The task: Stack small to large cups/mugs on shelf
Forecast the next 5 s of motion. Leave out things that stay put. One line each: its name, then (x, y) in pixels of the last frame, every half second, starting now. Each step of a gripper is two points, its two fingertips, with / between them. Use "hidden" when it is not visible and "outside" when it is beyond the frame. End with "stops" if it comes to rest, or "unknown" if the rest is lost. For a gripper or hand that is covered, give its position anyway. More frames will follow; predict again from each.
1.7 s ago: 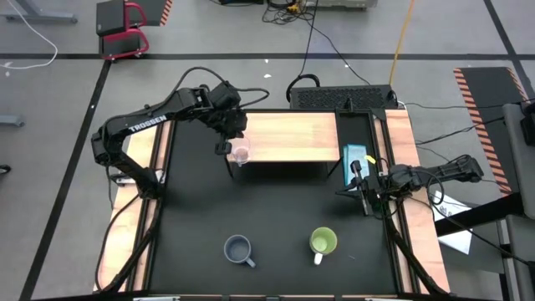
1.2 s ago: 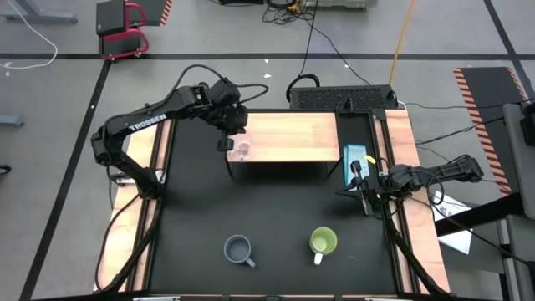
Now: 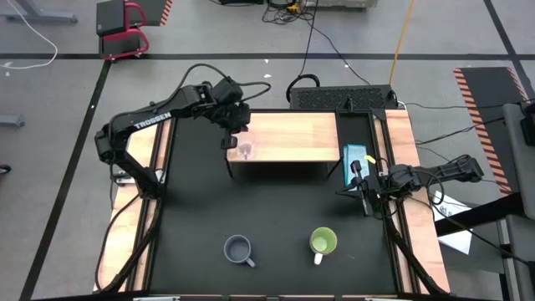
left gripper: (247, 132)/(247, 130) (246, 135)/(246, 131) (246, 137)/(246, 131) (247, 137)/(246, 129) (246, 133)/(246, 126) (244, 137)/(244, 131) (241, 145)/(240, 140) (223, 155)/(223, 152) (225, 165)/(225, 162) (222, 174)/(222, 172) (221, 178)/(221, 176)

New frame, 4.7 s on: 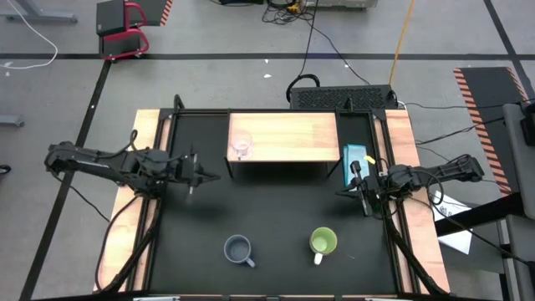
left gripper: (221, 178)/(221, 176) (221, 177)/(221, 176) (222, 181)/(222, 179) (219, 182)/(219, 180) (219, 184)/(219, 182) (219, 186)/(219, 183) (218, 189)/(218, 187) (211, 200)/(212, 198) (200, 211)/(201, 209) stops

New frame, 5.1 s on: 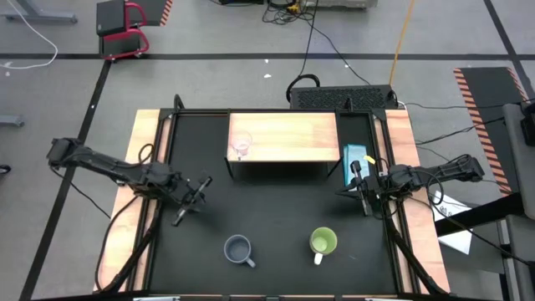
left gripper: (201, 213)/(203, 212) (217, 227)/(218, 225) (223, 232)/(224, 230) (230, 237)/(231, 235) (226, 250)/(227, 247) (224, 255)/(225, 253) (235, 260)/(237, 255) (235, 258)/(239, 251) (233, 253)/(237, 245) (231, 251)/(235, 242) (229, 249)/(233, 240)

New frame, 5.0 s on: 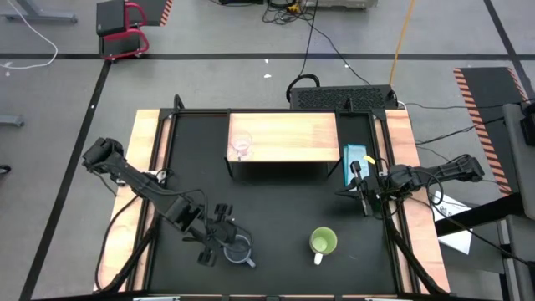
left gripper: (229, 249)/(233, 240) (230, 249)/(234, 240) (231, 247)/(235, 237) (232, 243)/(236, 234) (232, 245)/(236, 236) (232, 245)/(236, 237) (232, 246)/(236, 237) (232, 246)/(236, 237) (233, 243)/(235, 237) (235, 238)/(236, 235) (237, 235)/(239, 232)

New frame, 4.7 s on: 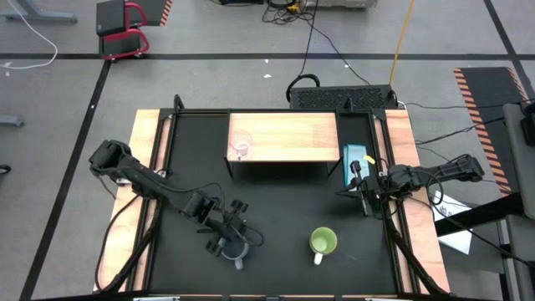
blue-grey mug: (235, 249) (238, 247) (238, 243) (237, 238) (234, 232) (230, 228) (229, 225) (231, 223) (241, 215) (251, 206) (259, 199)
left gripper: (236, 237)/(237, 233) (239, 235)/(240, 231) (239, 230)/(240, 227) (238, 225)/(240, 222) (235, 217)/(237, 215) (229, 213)/(231, 211) (227, 211)/(229, 208) (227, 209)/(229, 207) (236, 200)/(237, 198) (245, 191)/(246, 189) (251, 184)/(252, 181)

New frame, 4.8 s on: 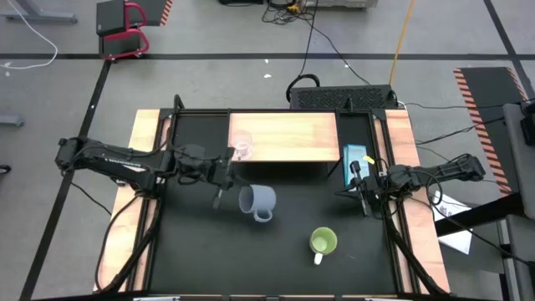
blue-grey mug: (257, 201) (262, 196) (266, 186) (267, 170) (267, 165) (269, 164) (277, 156) (287, 145) (288, 137) (285, 130) (283, 123)
left gripper: (250, 186)/(251, 183) (254, 181)/(254, 178) (257, 171)/(257, 168) (258, 156)/(258, 154) (258, 151)/(258, 149) (259, 149)/(259, 147) (267, 141)/(267, 139) (277, 130)/(277, 128) (278, 123)/(277, 120) (276, 116)/(275, 113) (274, 109)/(273, 107)

